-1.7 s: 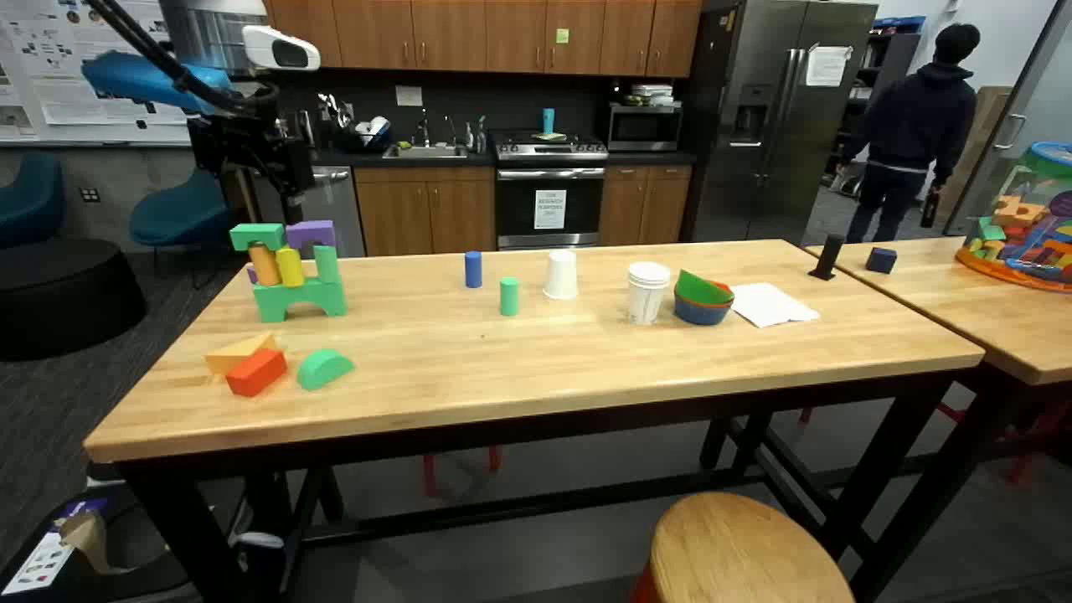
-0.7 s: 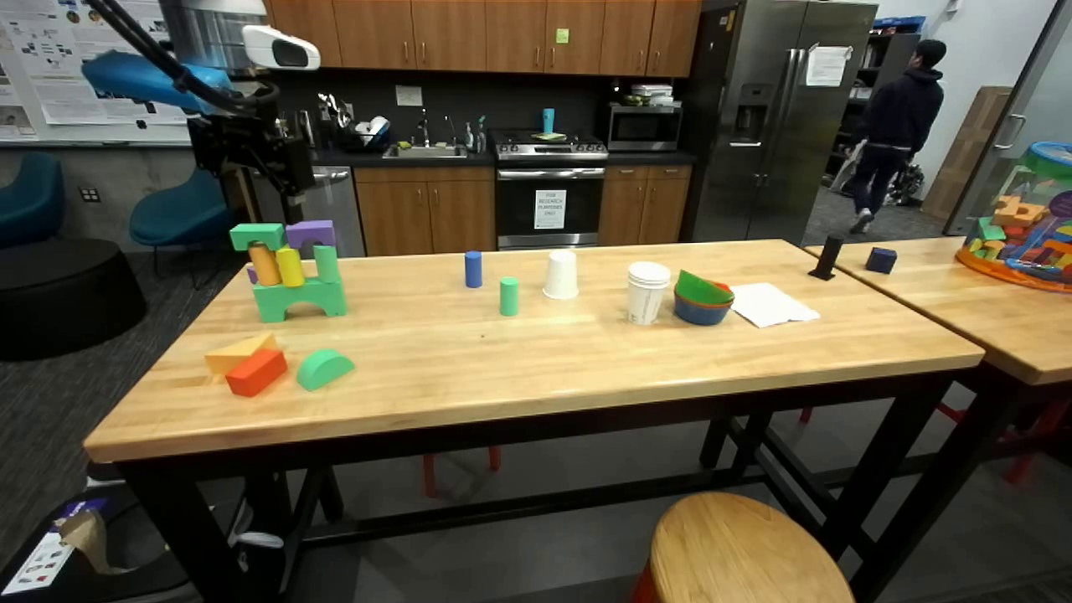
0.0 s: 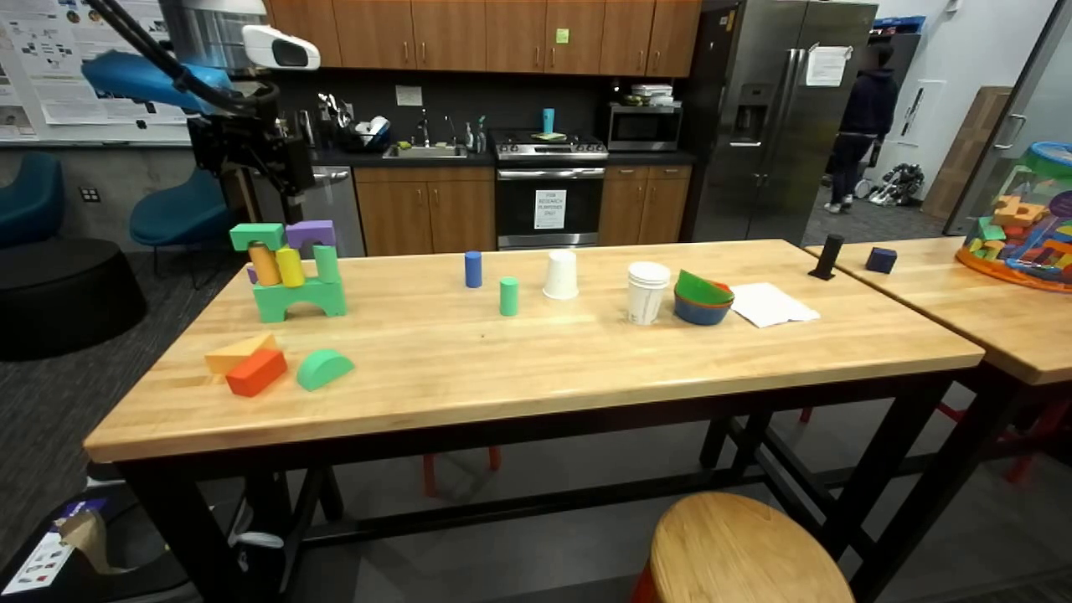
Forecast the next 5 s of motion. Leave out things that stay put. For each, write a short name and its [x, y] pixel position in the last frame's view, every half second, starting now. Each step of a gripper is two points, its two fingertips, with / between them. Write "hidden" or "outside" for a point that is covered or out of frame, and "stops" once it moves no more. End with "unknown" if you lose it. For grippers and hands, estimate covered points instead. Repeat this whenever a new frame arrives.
black two-finger gripper: [235, 208]/[293, 223] [235, 208]/[293, 223] [235, 208]/[293, 223] [235, 208]/[293, 223] [235, 208]/[293, 223] [235, 209]/[293, 224] [255, 211]/[314, 223] [291, 216]/[351, 222] [312, 223]/[372, 225] [333, 230]/[392, 228] [359, 237]/[415, 232]

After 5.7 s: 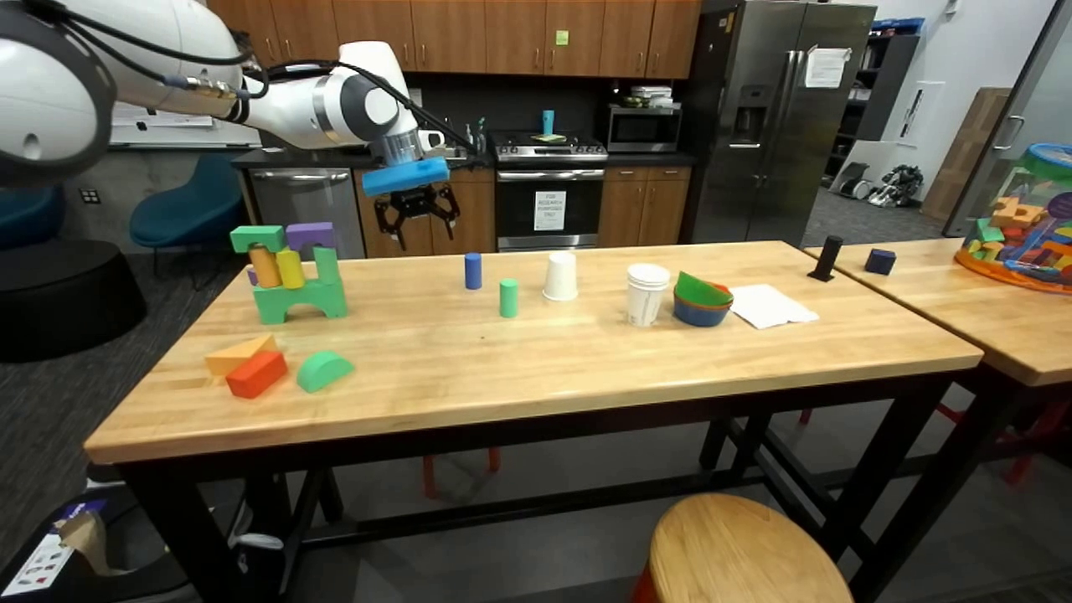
black two-finger gripper: [404, 250]/[452, 240] [409, 246]/[456, 234] [392, 260]/[439, 253] [396, 272]/[441, 264] [404, 272]/[450, 264] [415, 266]/[459, 255] [424, 262]/[466, 249] [420, 268]/[462, 257] stops

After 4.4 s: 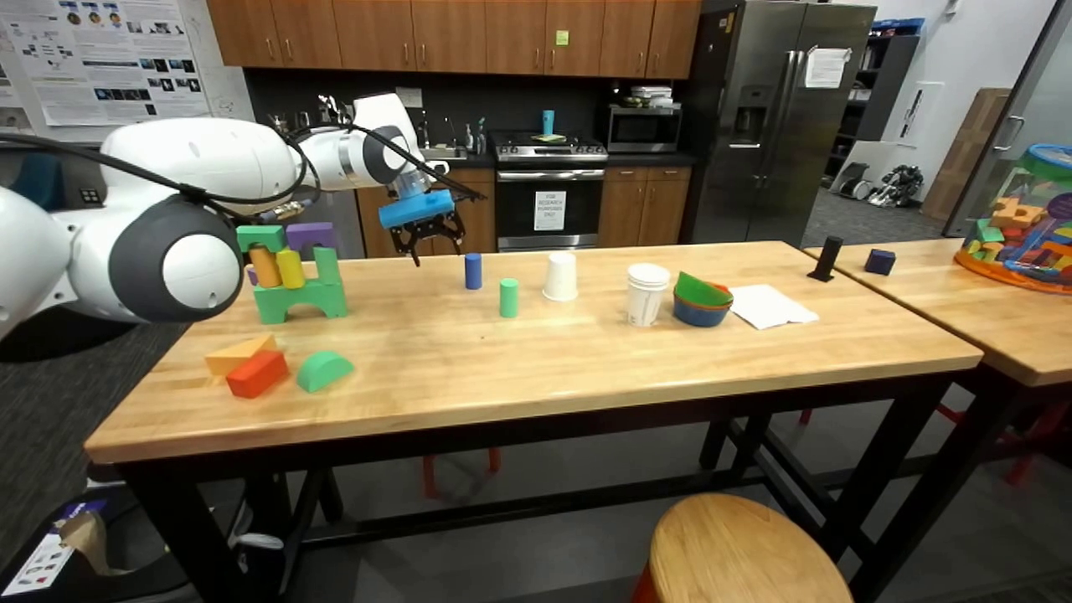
black two-finger gripper: [417, 266]/[459, 255] [417, 266]/[459, 255] [417, 266]/[459, 255] [417, 265]/[458, 254] [418, 265]/[459, 253] [429, 267]/[468, 252] [439, 268]/[477, 252] [447, 269]/[484, 251] [442, 268]/[479, 250] [431, 269]/[469, 251] [431, 268]/[470, 251]

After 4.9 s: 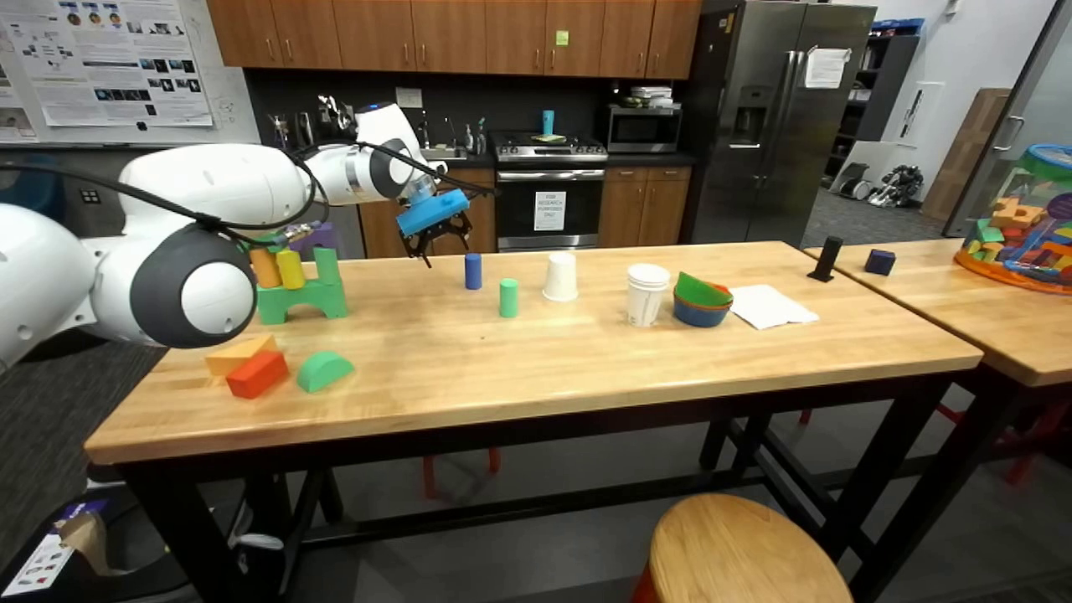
black two-finger gripper: [431, 268]/[469, 251] [434, 266]/[472, 251] [437, 268]/[474, 256] [441, 267]/[477, 257] [443, 266]/[478, 258] [434, 266]/[471, 255] [426, 262]/[465, 250] [433, 257]/[471, 244] [443, 253]/[482, 239] [467, 254]/[505, 238] [490, 254]/[528, 237]

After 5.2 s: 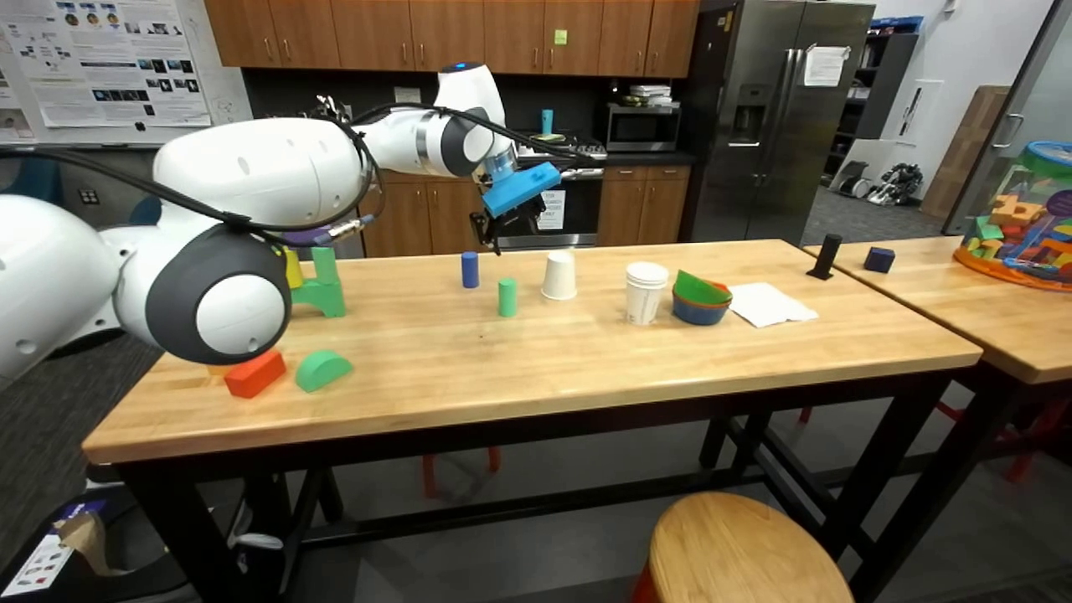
black two-finger gripper: [499, 255]/[538, 236] [496, 250]/[535, 231] [496, 250]/[536, 233] [491, 248]/[531, 233] [469, 240]/[509, 228] [469, 242]/[508, 233] [469, 244]/[507, 237] [471, 245]/[507, 240] [472, 246]/[507, 241] [465, 252]/[501, 245] [462, 256]/[498, 248]

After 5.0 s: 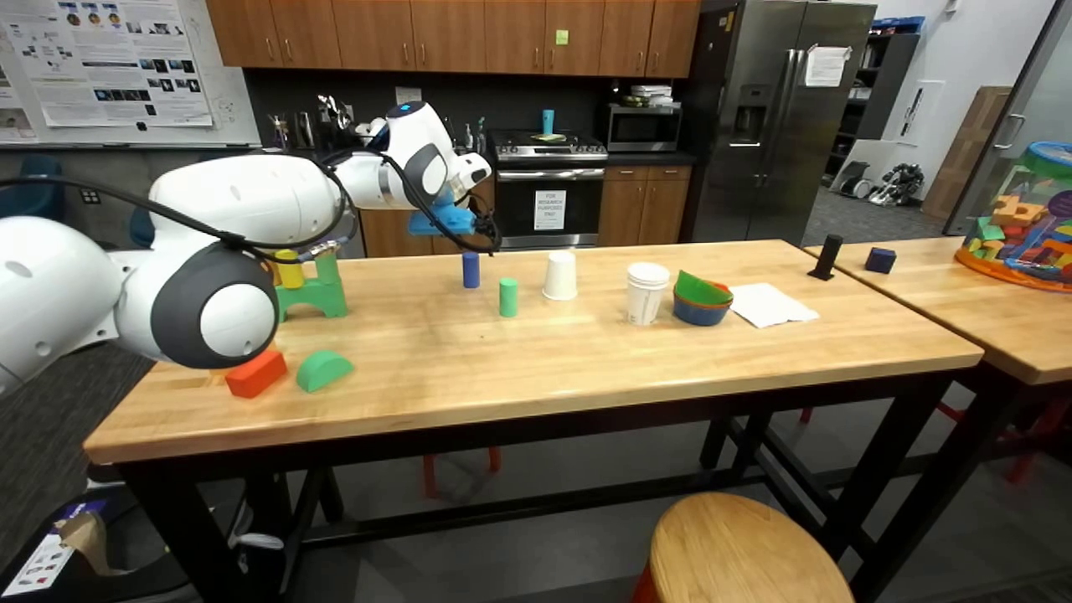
blue cylinder block: [471, 270] [471, 270] [471, 270] [471, 270] [470, 270] [467, 270] [473, 262] [485, 229] [457, 186] [452, 177] [442, 162]
black two-finger gripper: [462, 256]/[498, 248] [459, 259]/[494, 251] [457, 261]/[492, 253] [457, 261]/[490, 253] [457, 261]/[481, 255] [461, 261]/[474, 256] [466, 253]/[479, 248] [475, 221]/[490, 216] [445, 177]/[460, 172] [440, 168]/[455, 163] [430, 154]/[446, 149]

